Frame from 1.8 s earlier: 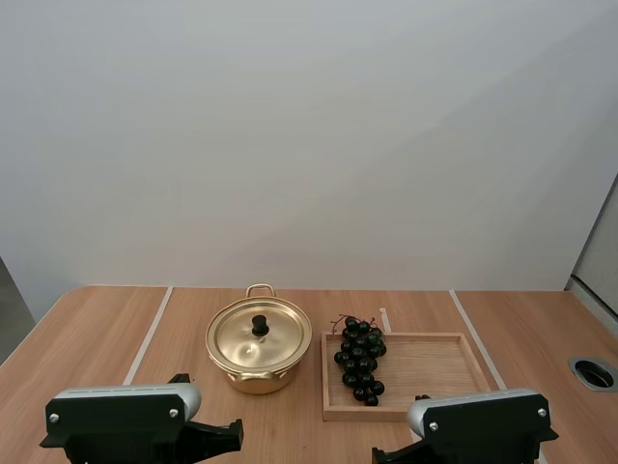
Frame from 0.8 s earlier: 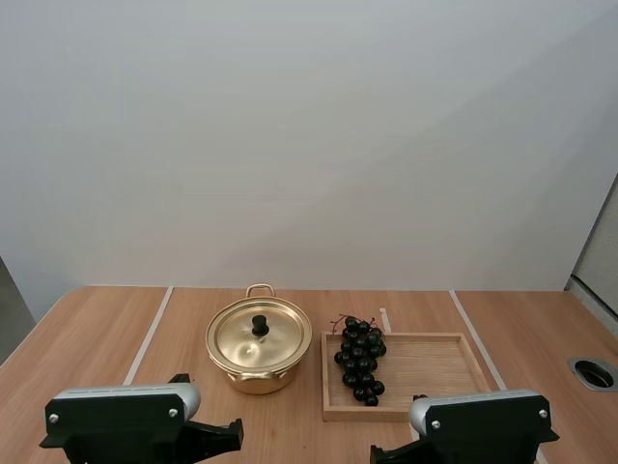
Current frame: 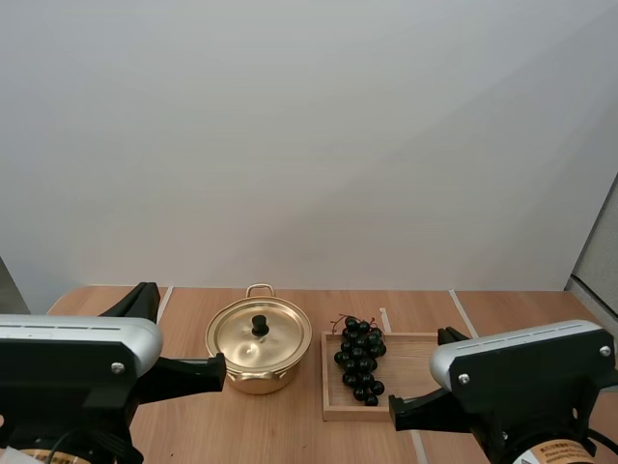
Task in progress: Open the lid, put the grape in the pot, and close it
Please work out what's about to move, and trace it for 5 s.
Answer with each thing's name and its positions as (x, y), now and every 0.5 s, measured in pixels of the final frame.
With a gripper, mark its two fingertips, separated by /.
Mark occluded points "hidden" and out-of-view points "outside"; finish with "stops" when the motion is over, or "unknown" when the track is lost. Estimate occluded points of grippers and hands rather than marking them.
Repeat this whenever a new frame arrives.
gold pot lid with black knob: (259, 334) (259, 334) (259, 334) (259, 334) (259, 334) (259, 331) (258, 326) (250, 229) (222, 94) (205, 60) (204, 70)
robot's left gripper: (150, 296)/(150, 296) (136, 333)/(174, 335) (152, 321)/(219, 335) (218, 293)/(263, 317) (252, 293)/(285, 315) (251, 311)/(281, 332) (259, 324)/(270, 332) (254, 242)/(267, 252) (213, 65)/(237, 84) (185, 33)/(214, 59) (184, 39)/(213, 64)
robot's right gripper: (446, 339)/(446, 339) (428, 362)/(451, 357) (397, 377)/(458, 366) (385, 370)/(440, 361) (384, 375)/(438, 366) (384, 376)/(438, 367) (378, 372)/(431, 365) (366, 335)/(417, 327) (352, 337)/(396, 332) (342, 331)/(380, 326) (343, 345)/(380, 340)

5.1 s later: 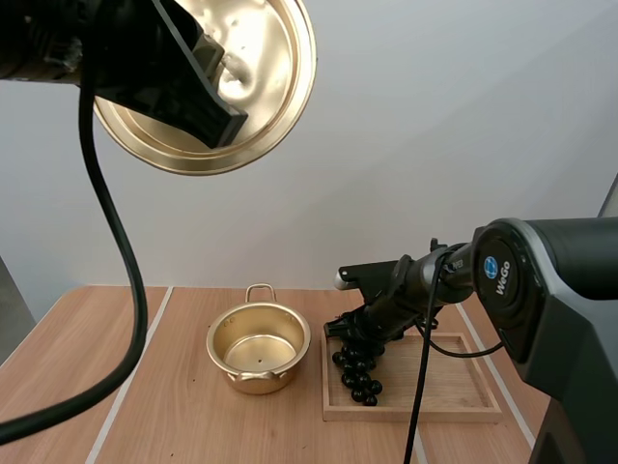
gold pot lid with black knob: (204, 71) (184, 15) (170, 3) (166, 0) (166, 0) (166, 0) (167, 8) (167, 48) (215, 196) (242, 291) (250, 317)
bunch of dark grapes: (358, 359) (356, 356) (309, 314) (271, 318) (263, 333) (253, 345) (251, 349) (251, 349) (251, 349) (251, 349) hidden
robot's left gripper: (184, 39)/(213, 64) outside/(199, 4) outside outside outside outside outside outside/(168, 9) (207, 159)/(224, 172) (245, 279)/(257, 289) (253, 307)/(264, 317)
robot's right gripper: (348, 344)/(376, 340) (348, 337)/(373, 333) (309, 278)/(337, 270) (254, 293)/(280, 281) (254, 321)/(277, 307) (245, 310)/(283, 289) (259, 314)/(261, 313) (329, 302)/(329, 302) (375, 310)/(375, 310) (397, 328)/(397, 328) (397, 329)/(397, 329)

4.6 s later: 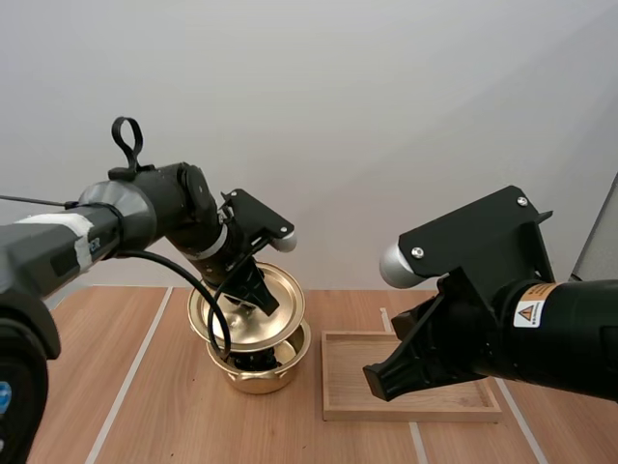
gold pot lid with black knob: (246, 306) (251, 319) (255, 332) stops
robot's left gripper: (247, 291)/(258, 302) (255, 310)/(265, 320) (257, 322)/(267, 332) (249, 311)/(276, 338) (232, 252)/(267, 293) (216, 243)/(217, 243) (189, 271)/(190, 271) (182, 320)/(182, 320) (179, 333)/(179, 333) (184, 361)/(184, 361) (190, 390)/(190, 390)
robot's right gripper: (397, 328)/(397, 328) (397, 329)/(397, 329) (397, 329)/(397, 329) (397, 329)/(397, 329) (397, 327)/(397, 327) (400, 316)/(400, 316) (427, 329)/(427, 329) (429, 334)/(429, 334) (425, 375)/(425, 375) (423, 395)/(424, 395) (423, 407)/(423, 407)

